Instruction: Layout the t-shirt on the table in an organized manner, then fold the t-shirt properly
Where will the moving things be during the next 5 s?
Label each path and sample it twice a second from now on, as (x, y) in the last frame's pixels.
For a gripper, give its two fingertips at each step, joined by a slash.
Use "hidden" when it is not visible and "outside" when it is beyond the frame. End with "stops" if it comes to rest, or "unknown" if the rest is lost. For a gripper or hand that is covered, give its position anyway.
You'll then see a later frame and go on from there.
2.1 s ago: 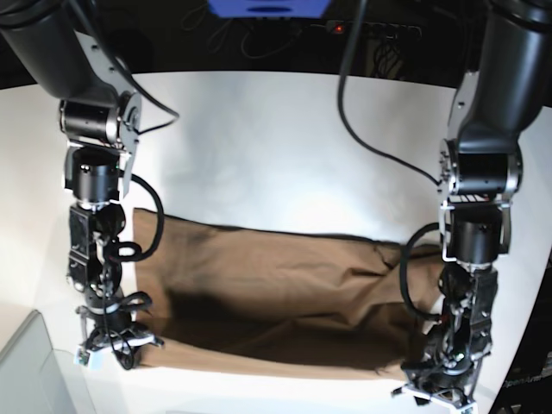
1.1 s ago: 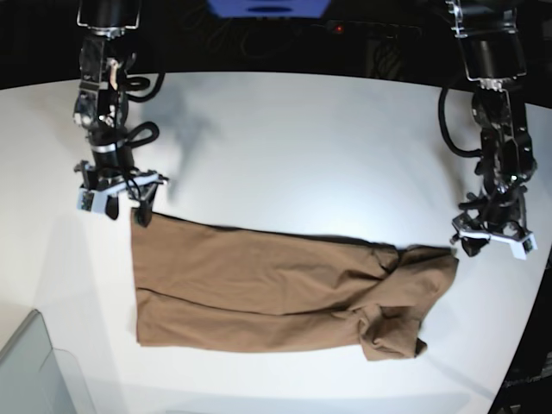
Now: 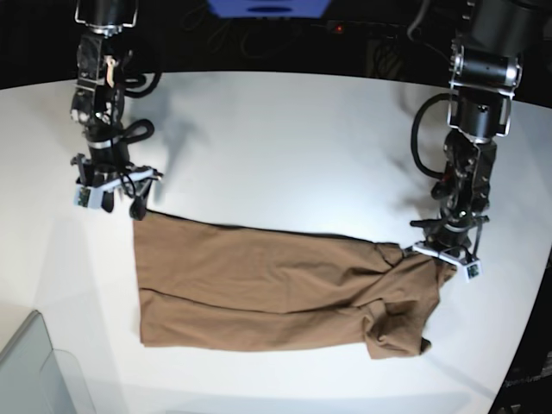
brown t-shirt: (279, 289) (285, 275) (291, 260) (303, 242) (313, 245) (309, 240) (306, 240) (306, 239) (306, 236) (301, 245) (292, 296)
robot's left gripper: (436, 261)/(435, 261) (436, 252)/(435, 252) (462, 248)/(461, 248) (488, 239)/(487, 240) (486, 246)/(478, 255) (501, 267)/(483, 285) (459, 165)/(444, 182) (445, 190)/(426, 205) (434, 190)/(433, 191) (481, 221)/(480, 222) (470, 339)/(469, 340)
robot's right gripper: (140, 212)/(114, 206) (169, 222)/(144, 218) (156, 206)/(153, 206) (115, 232)/(112, 231) (120, 246)/(118, 246) (118, 249)/(115, 249) (117, 246)/(114, 246) (117, 242)/(114, 242) (116, 242)/(113, 241) (113, 242)/(110, 242) (109, 343)/(105, 343)

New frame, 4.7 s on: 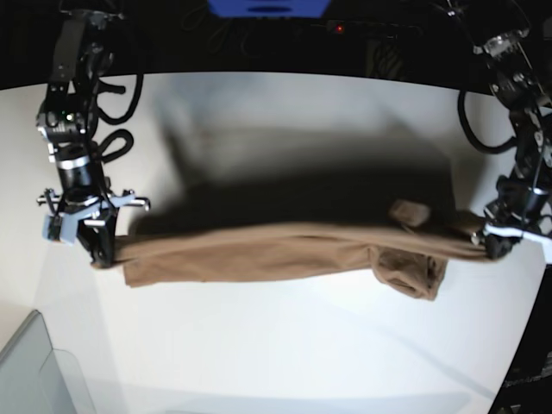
brown t-shirt: (298, 252) (289, 326) (282, 323) (276, 309) (276, 262) (274, 257) (272, 251) (272, 250) (267, 253) (259, 224) (257, 225)
robot's left gripper: (492, 250)/(491, 251) (450, 394)/(449, 394) outside (448, 276)/(447, 277) (435, 192)/(434, 192) (445, 171)/(435, 174) (438, 290)/(427, 294) (411, 266)/(400, 268) (417, 233)/(406, 234) (354, 169)/(342, 167) (416, 238)/(404, 241)
robot's right gripper: (109, 257)/(106, 256) (101, 392)/(98, 392) outside (100, 264)/(98, 264) (105, 207)/(90, 206) (91, 204)/(63, 197) (240, 189)/(229, 191) (266, 193)/(265, 194) (218, 215)/(217, 215) (179, 260)/(177, 260) (183, 212)/(182, 212)

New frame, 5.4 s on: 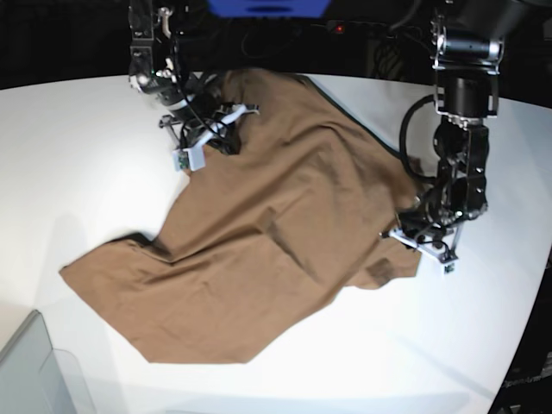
brown t-shirt: (255, 226) (246, 235) (233, 225) (235, 224) (233, 226) (223, 235) (236, 223) (236, 223) (236, 233) (240, 250) (248, 250)
robot's left gripper: (410, 234)/(400, 237) (401, 168)/(390, 169) (356, 202)/(344, 202) (312, 309)/(301, 311) (295, 272)/(284, 270) (328, 243)/(317, 240) (329, 152)/(317, 150) (389, 244)/(378, 246) (342, 249)/(331, 249) (375, 214)/(364, 213) (437, 219)/(425, 220)
robot's right gripper: (234, 149)/(233, 149) (160, 201)/(159, 201) (131, 253)/(130, 253) (230, 156)/(228, 157) (234, 148)/(233, 148) (152, 181)/(151, 182) (133, 226)/(132, 226) (154, 207)/(153, 207) (183, 148)/(182, 148) (140, 203)/(138, 203) (134, 222)/(133, 222)

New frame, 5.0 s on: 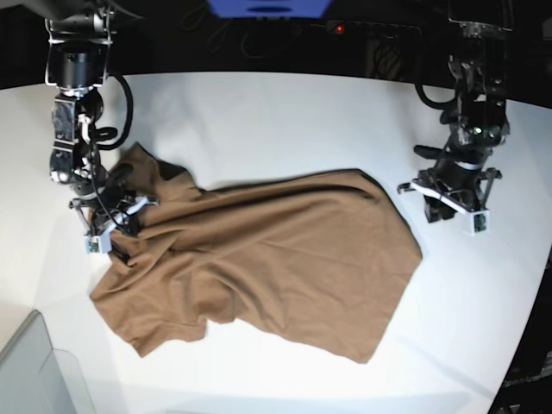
brown t-shirt: (248, 250) (243, 243) (239, 235) (237, 236) (223, 235) (223, 235) (223, 235) (232, 236) (248, 237) (285, 220) (284, 219)
robot's left gripper: (437, 219)/(425, 220) (456, 226)/(436, 236) (414, 252)/(391, 262) (397, 272)/(396, 272) (332, 276)/(331, 276) (379, 283)/(347, 282) (400, 256)/(371, 260) (385, 251)/(383, 251) (464, 213)/(463, 214) (482, 177)/(481, 178) (476, 172)/(475, 173)
robot's right gripper: (134, 222)/(133, 222) (139, 198)/(138, 199) (154, 163)/(144, 164) (156, 158)/(146, 159) (156, 157)/(146, 159) (156, 157)/(146, 158) (157, 159)/(147, 160) (138, 159)/(128, 160) (137, 175)/(128, 175) (147, 176)/(124, 178) (183, 104)/(155, 105)

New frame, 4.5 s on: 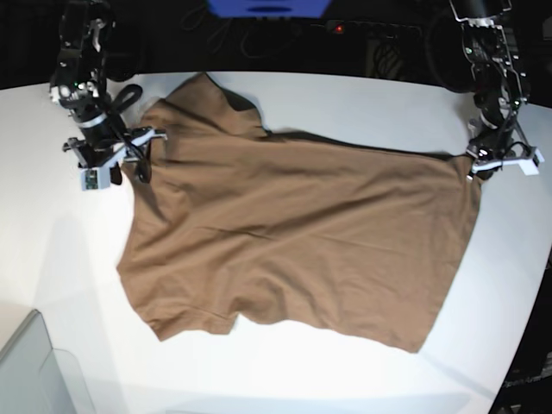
brown t-shirt: (285, 220) (284, 219) (284, 219) (284, 218) (283, 217) (274, 228) (278, 224) (277, 238) stops
robot's left gripper: (482, 177)/(481, 178) (476, 172)/(475, 173) (475, 166)/(474, 168) (476, 160)/(475, 162) (483, 173)/(482, 174) (488, 175)/(487, 176) (494, 171)/(492, 172) (468, 224)/(466, 225) (467, 237)/(465, 238) (465, 227)/(464, 228) (493, 233)/(461, 245)
robot's right gripper: (147, 176)/(124, 178) (183, 104)/(155, 105) (207, 85)/(181, 86) (206, 88)/(202, 88) (174, 104)/(173, 104) (114, 135)/(113, 134) (124, 147)/(123, 147) (124, 197)/(122, 197) (149, 209)/(147, 209) (150, 215)/(148, 215) (150, 215)/(127, 212)

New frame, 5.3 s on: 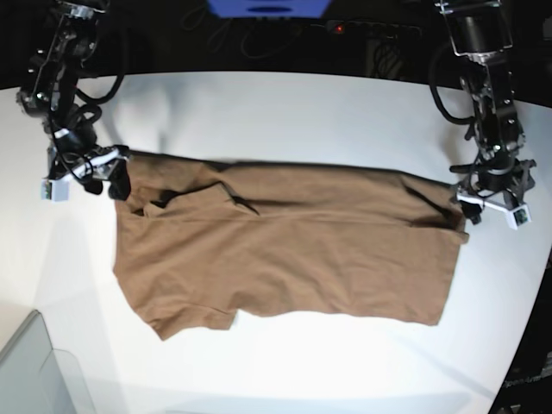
brown t-shirt: (278, 239) (278, 239) (287, 237) (290, 235) (292, 230) (280, 250) (281, 219) (283, 187) (283, 177) (283, 177) (279, 175)
robot's left gripper: (503, 208)/(473, 221) (475, 202)/(444, 212) (460, 208)/(458, 208) (462, 205)/(459, 205) (464, 193)/(462, 193) (465, 228)/(463, 228) (458, 198)/(456, 199) (472, 146)/(470, 147) (468, 136)/(465, 136) (452, 139)/(450, 139) (453, 130)/(433, 132)
robot's right gripper: (125, 196)/(102, 191) (122, 169)/(100, 164) (122, 169)/(101, 163) (143, 162)/(122, 158) (134, 148)/(132, 148) (100, 200)/(98, 199) (95, 167)/(93, 167) (95, 118)/(93, 118) (112, 101)/(110, 100) (117, 105)/(99, 101) (98, 138)/(78, 133)

